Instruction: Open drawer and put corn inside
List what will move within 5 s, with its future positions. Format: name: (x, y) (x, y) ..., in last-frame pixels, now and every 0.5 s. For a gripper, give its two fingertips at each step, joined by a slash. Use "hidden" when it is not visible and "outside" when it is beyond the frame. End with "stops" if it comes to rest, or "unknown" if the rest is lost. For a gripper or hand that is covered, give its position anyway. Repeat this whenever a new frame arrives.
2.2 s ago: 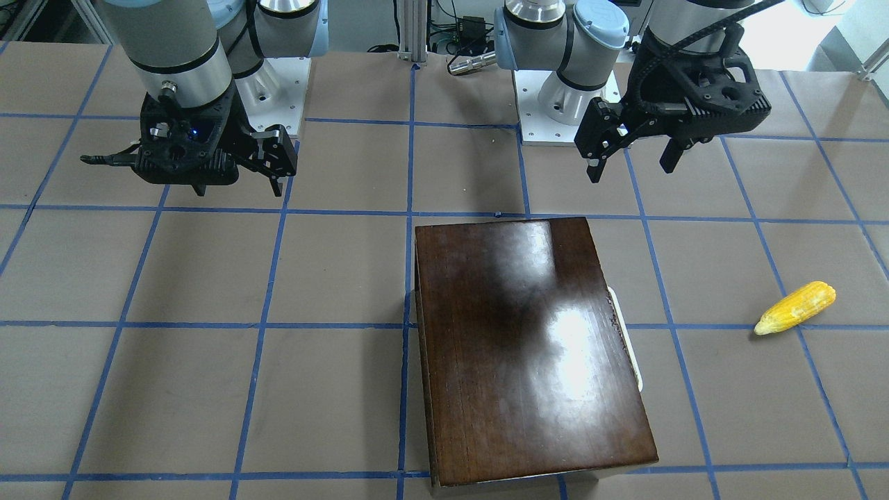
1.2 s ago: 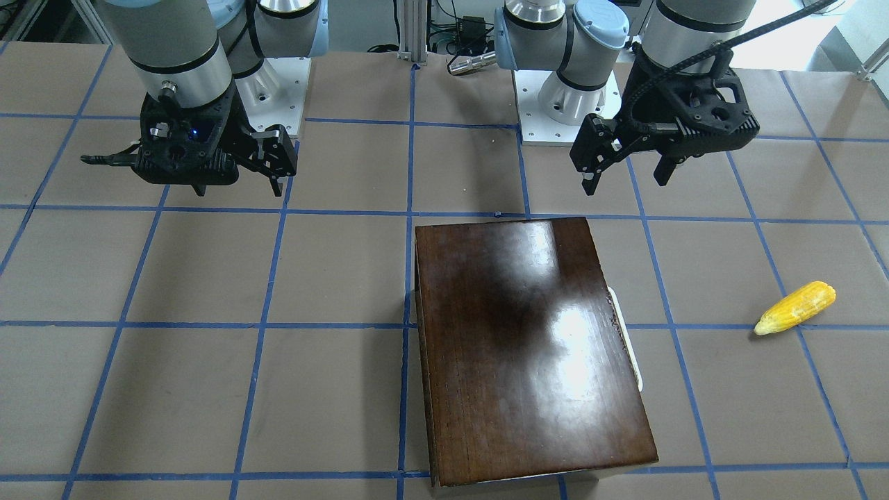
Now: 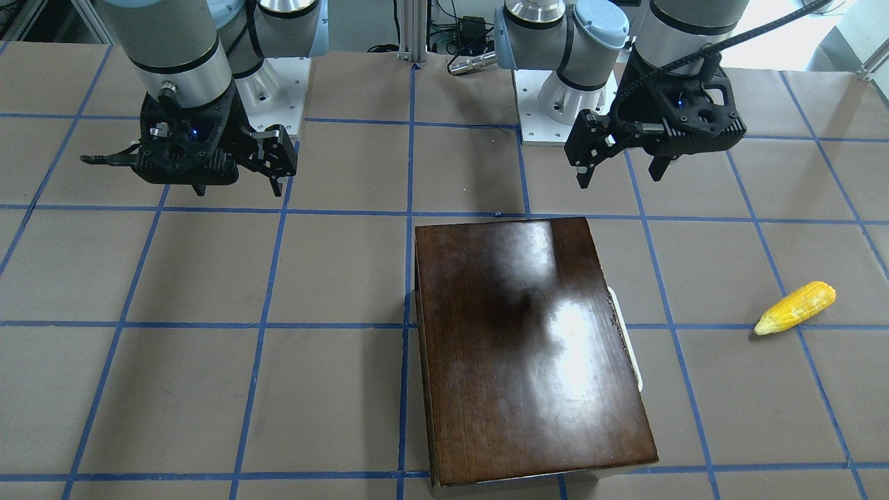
wooden drawer with white handle: (535, 346) (535, 346) (535, 346) (535, 346) (535, 346) (535, 346) (535, 346) (535, 346) (540, 346) (545, 346) (559, 345)
robot's left gripper: (649, 180)/(583, 187) (659, 193)/(592, 194) (698, 243)/(637, 240) (698, 308)/(643, 304) (683, 332)/(632, 328) (671, 334)/(622, 330) (669, 335)/(620, 331) (668, 337)/(621, 333) (666, 340)/(619, 336) (671, 342)/(626, 339) (695, 342)/(652, 340)

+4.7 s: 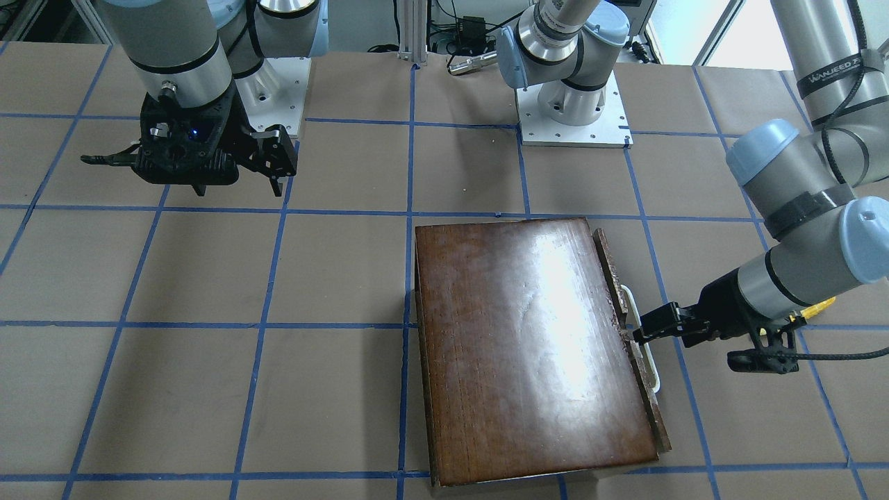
wooden drawer with white handle: (547, 346) (567, 345) (585, 344) (597, 343) (604, 343) stops
robot's left gripper: (681, 342)/(637, 340) (703, 341)/(661, 340) (718, 339)/(678, 339) (729, 336)/(689, 337) (748, 330)/(710, 333) (801, 308)/(754, 306) (863, 297)/(814, 282) (859, 324)/(811, 298) (829, 322)/(788, 289) (811, 317)/(782, 292) (803, 315)/(790, 303)

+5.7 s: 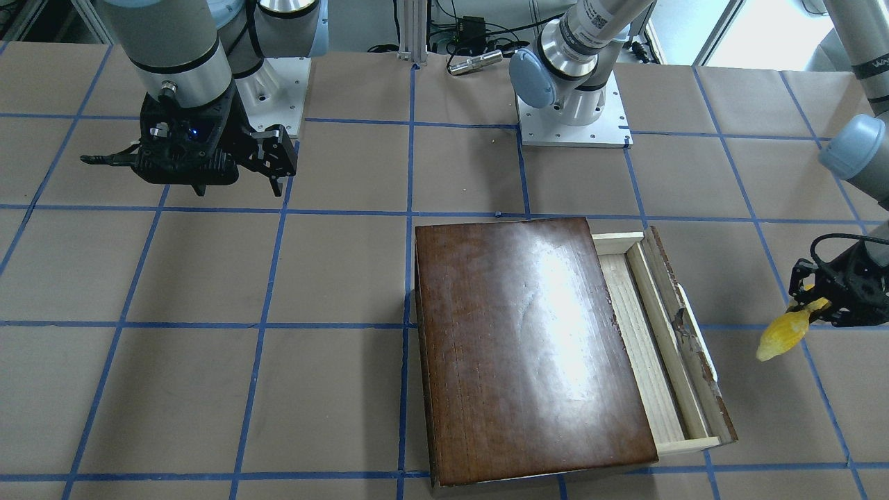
yellow corn cob: (792, 325) (778, 317) (755, 315) (726, 318) (696, 321) (673, 323) (654, 326) (636, 328) stops
robot's left gripper: (801, 323)/(788, 314) (783, 318)/(770, 310) (767, 304)/(752, 297) (729, 305)/(713, 301) (699, 307)/(685, 308) (671, 312)/(657, 315) (685, 308)/(644, 318) (707, 293)/(649, 306) (715, 265)/(648, 269) (652, 228)/(583, 226) (655, 223)/(585, 222)

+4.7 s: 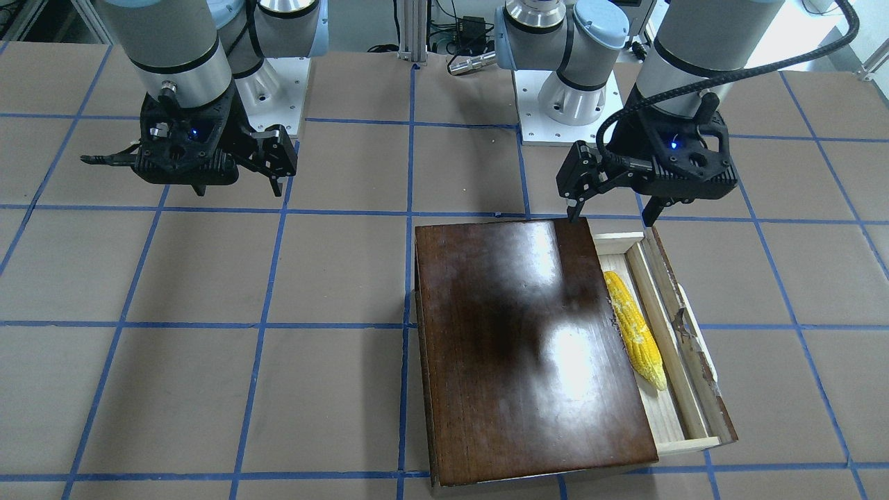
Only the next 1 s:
robot's left gripper: (642, 224)/(573, 221) (664, 222)/(594, 223) (666, 221)/(596, 222)

